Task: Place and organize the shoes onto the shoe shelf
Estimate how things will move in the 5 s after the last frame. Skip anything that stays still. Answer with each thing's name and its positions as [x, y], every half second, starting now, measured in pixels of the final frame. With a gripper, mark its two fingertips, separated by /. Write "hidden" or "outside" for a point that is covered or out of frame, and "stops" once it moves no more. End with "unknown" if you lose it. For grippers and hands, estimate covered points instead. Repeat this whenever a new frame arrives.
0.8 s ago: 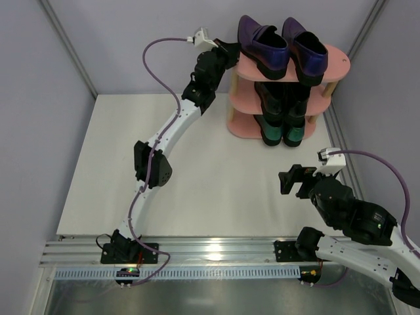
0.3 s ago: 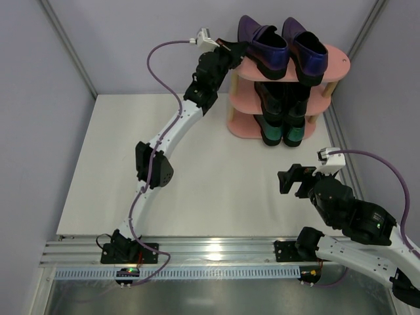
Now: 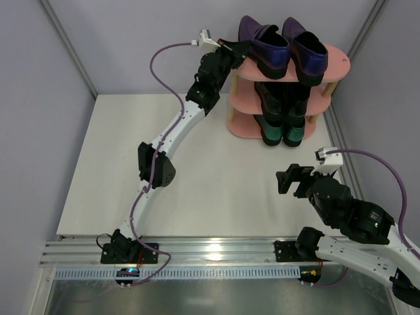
purple loafer: [264, 47] [271, 48] [271, 49] [271, 49] [271, 49] [271, 49] [271, 49] [270, 49] [270, 50] [268, 54] [278, 50]
robot's left gripper: [250, 43]/[251, 43] [259, 46]/[260, 46] [262, 57]/[262, 57] [238, 73]/[256, 67] [221, 101]/[240, 100] [212, 116]/[230, 117] [205, 126]/[223, 127] [202, 129]/[219, 130] stops
robot's right gripper: [278, 172]/[304, 172] [277, 172]/[303, 171] [278, 169]/[305, 168] [315, 148]/[315, 149] [317, 113]/[317, 113] [285, 52]/[309, 50] [275, 60]/[300, 54] [283, 54]/[300, 51] [290, 54]/[291, 53] [287, 62]/[288, 63] [293, 57]/[295, 57]

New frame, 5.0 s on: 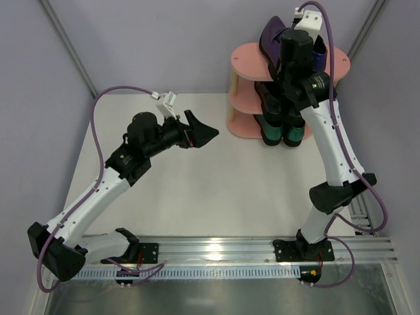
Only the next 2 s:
robot's left gripper: [200, 131]/[217, 131] [200, 131]/[217, 132] [196, 133]/[213, 133] [189, 139]/[207, 141] [176, 146]/[194, 149]
robot's right gripper: [293, 56]/[295, 57] [287, 55]/[296, 56] [293, 44]/[328, 50] [281, 124]/[310, 119] [276, 159]/[297, 145]

